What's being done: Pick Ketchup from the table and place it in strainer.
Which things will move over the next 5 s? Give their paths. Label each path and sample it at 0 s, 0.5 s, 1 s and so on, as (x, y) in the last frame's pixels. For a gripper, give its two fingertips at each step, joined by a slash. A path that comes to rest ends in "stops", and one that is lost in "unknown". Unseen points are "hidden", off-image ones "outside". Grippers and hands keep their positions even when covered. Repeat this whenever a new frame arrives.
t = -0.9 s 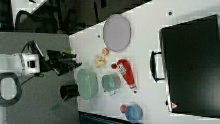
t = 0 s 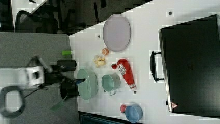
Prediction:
red ketchup bottle: (126, 73) (126, 73) (126, 73) (125, 72) (124, 71) (114, 72) (97, 76) (79, 80) (76, 82) (82, 83) (87, 84)
black robot gripper: (85, 79)/(78, 80) (102, 73)/(98, 73) (118, 67)/(116, 66) (123, 67)/(119, 68) (128, 69)/(123, 69) (121, 72)/(117, 72) (104, 76)/(100, 76) (87, 80)/(83, 80) (81, 82)/(78, 83) (83, 84)/(79, 85) (85, 86)/(81, 87)

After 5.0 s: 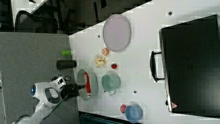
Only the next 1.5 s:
black robot gripper: (85, 86)/(81, 87) (86, 87)/(81, 82) (86, 88)/(81, 77) (87, 89)/(81, 73)

